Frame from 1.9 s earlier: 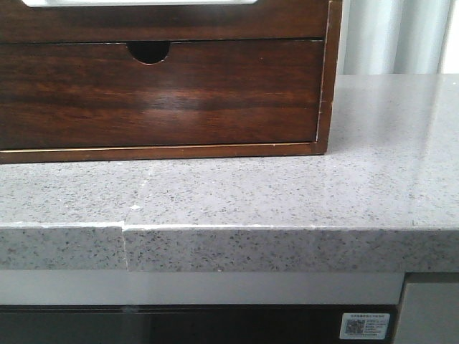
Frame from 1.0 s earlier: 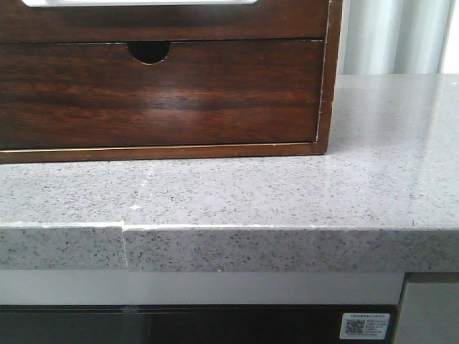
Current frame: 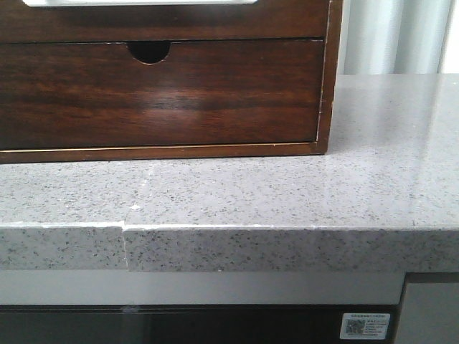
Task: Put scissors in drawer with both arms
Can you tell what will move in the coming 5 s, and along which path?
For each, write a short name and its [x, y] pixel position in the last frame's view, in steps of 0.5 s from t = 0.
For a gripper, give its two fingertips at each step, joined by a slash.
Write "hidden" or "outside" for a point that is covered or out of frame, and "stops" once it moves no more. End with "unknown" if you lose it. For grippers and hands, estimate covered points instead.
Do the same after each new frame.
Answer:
wooden drawer with white handle: [162, 20] [162, 20] [162, 20] [162, 20] [162, 20] [162, 20] [162, 20] [162, 20] [163, 20] [165, 19] [184, 30]
left gripper: outside outside outside outside outside outside outside [60, 17]/[52, 0] [64, 9]/[58, 0] [62, 1]/[60, 0] outside

